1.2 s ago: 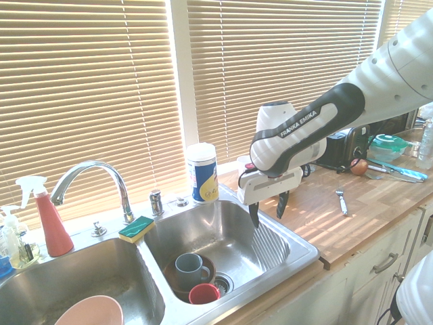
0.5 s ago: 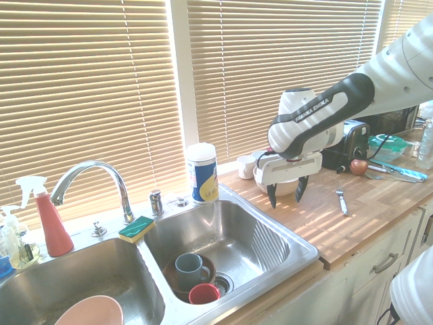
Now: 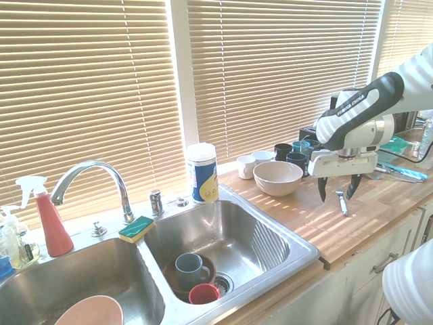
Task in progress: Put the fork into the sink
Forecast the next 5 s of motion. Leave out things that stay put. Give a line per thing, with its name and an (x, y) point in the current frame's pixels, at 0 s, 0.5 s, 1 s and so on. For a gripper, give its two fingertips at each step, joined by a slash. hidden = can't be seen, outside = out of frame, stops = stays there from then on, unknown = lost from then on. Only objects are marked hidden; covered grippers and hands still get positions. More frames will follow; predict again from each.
silver fork: (342, 202) (342, 202) (342, 202) (343, 202) (342, 203) (340, 198) (322, 179) (278, 168) (229, 193) (228, 224) (226, 256)
robot gripper: (323, 202)/(348, 200) (333, 207)/(357, 206) (338, 209)/(359, 208) (340, 207)/(353, 207) (342, 207)/(348, 206) (340, 202)/(346, 202) (323, 183)/(328, 182) (280, 170)/(285, 169) (231, 198)/(236, 196) (229, 229)/(234, 227) (227, 260)/(232, 258)

